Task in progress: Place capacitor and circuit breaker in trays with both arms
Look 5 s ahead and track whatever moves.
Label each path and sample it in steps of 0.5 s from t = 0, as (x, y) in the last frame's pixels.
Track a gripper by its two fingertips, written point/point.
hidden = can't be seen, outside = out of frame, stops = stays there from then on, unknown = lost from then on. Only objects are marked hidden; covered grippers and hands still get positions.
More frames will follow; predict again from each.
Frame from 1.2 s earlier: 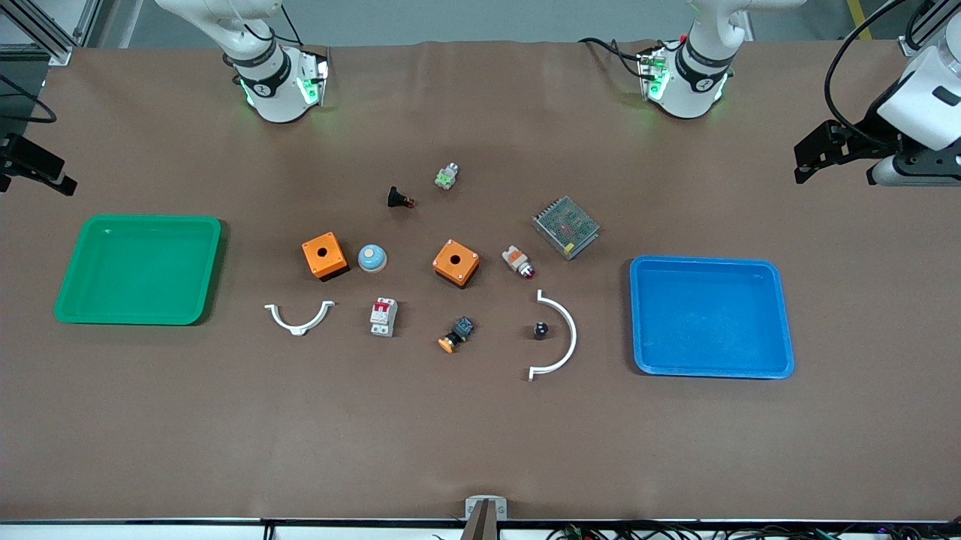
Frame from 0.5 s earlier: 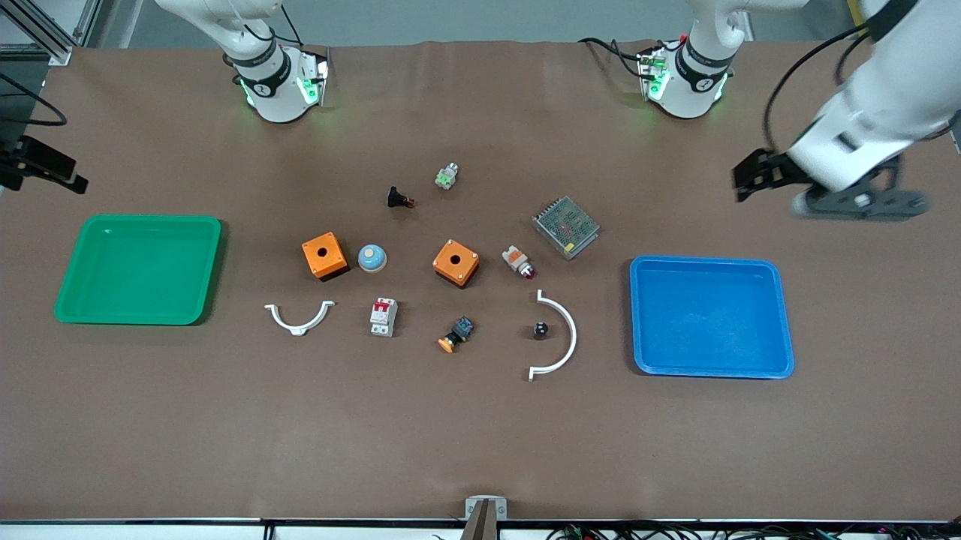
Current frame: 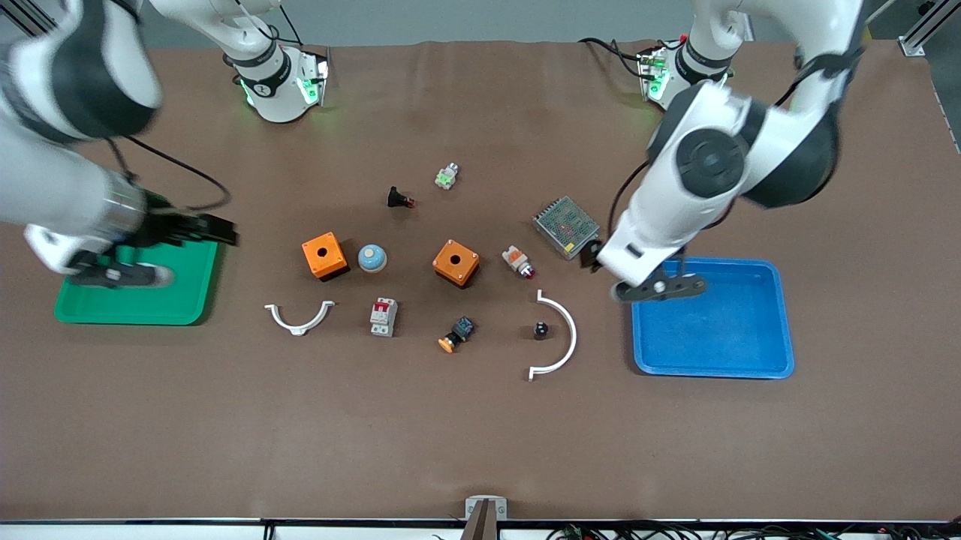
white and red circuit breaker: (384, 316) (384, 316) (384, 316) (384, 316) (384, 316) (384, 316) (372, 315) (285, 294) (140, 257) (110, 262) (129, 269)
small black capacitor: (541, 330) (541, 330) hidden hidden hidden hidden hidden hidden hidden (692, 316) (692, 316)
robot's left gripper: (594, 268)/(645, 263) (535, 314)/(578, 304) (520, 328)/(561, 319) (524, 333)/(556, 326) (529, 332)/(550, 328) (549, 348)/(564, 345) (660, 351)/(677, 347) (690, 327)/(704, 323) (680, 322)/(703, 315) (729, 329)/(778, 319) (797, 253)/(860, 251)
robot's right gripper: (185, 240)/(235, 239) (307, 271)/(352, 275) (343, 300)/(384, 304) (357, 308)/(397, 311) (359, 313)/(398, 317) (368, 318)/(393, 320) (371, 322)/(388, 324) (283, 292)/(302, 295) (126, 262)/(146, 263) (71, 267)/(91, 267) (116, 272)/(133, 271)

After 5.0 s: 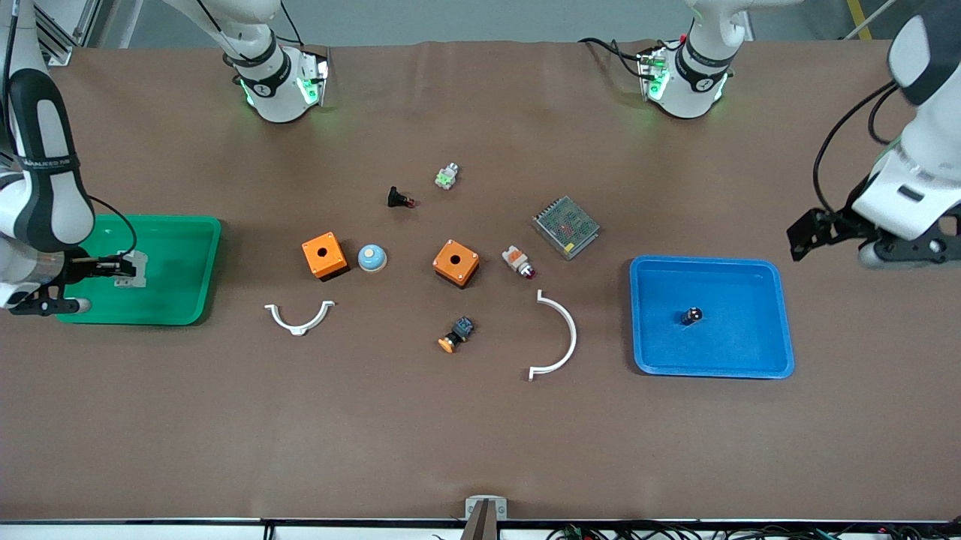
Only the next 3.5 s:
robot's left gripper: (796, 259)/(858, 256) (799, 194)/(863, 193) (791, 174)/(855, 174) stops
robot's right gripper: (114, 272)/(131, 272) (131, 273)/(147, 272) (121, 276)/(150, 275) (139, 272)/(181, 275) (112, 233)/(160, 236) (41, 201)/(99, 204) (1, 195)/(66, 199) outside/(61, 200)

